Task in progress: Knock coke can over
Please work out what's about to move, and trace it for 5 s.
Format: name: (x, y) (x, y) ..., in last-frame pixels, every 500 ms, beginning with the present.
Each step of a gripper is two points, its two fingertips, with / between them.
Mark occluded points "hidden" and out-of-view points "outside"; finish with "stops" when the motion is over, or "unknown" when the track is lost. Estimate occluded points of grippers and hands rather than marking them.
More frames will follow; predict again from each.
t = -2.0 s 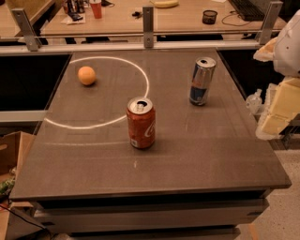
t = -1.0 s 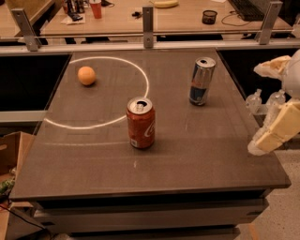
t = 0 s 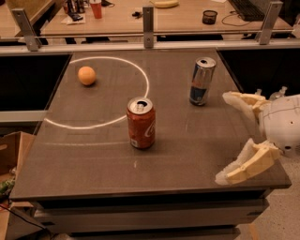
red coke can: (141, 123) (141, 123) (141, 123) (141, 123) (141, 123) (141, 123) (141, 123) (141, 123) (141, 121) (141, 119) (144, 116)
robot gripper: (224, 96)/(217, 180) (220, 95)/(212, 180) (217, 102)/(207, 187) (197, 117)/(186, 201) (180, 120)/(166, 198) (171, 115)/(149, 183) (162, 109)/(133, 166) (155, 100)/(124, 154) (146, 99)/(120, 139) (139, 101)/(121, 125) (136, 102)/(126, 121)

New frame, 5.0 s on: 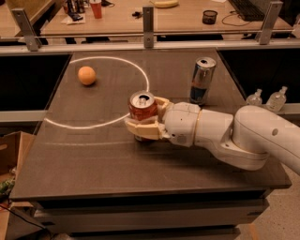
red coke can: (144, 116) (138, 109) (126, 98) (116, 93) (114, 97) (113, 100) (112, 104) (115, 109) (117, 115) (118, 123) (120, 127)
robot gripper: (136, 102)/(126, 121) (128, 94)/(119, 116) (111, 83)/(109, 114) (95, 79)/(103, 116) (88, 85)/(105, 121) (89, 90)/(109, 125) (90, 95)/(114, 129) (93, 104)/(123, 132) (95, 113)/(130, 134) (97, 118)/(132, 138) (99, 122)/(134, 141)

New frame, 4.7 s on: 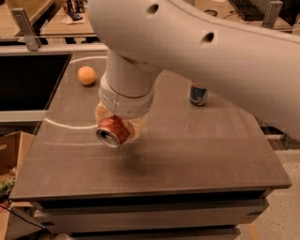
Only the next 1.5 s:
red coke can: (119, 126) (121, 128) (124, 131) (125, 133)
robot gripper: (97, 120)/(133, 139) (100, 124)/(134, 142) (104, 127)/(135, 144) (106, 129)/(135, 146)

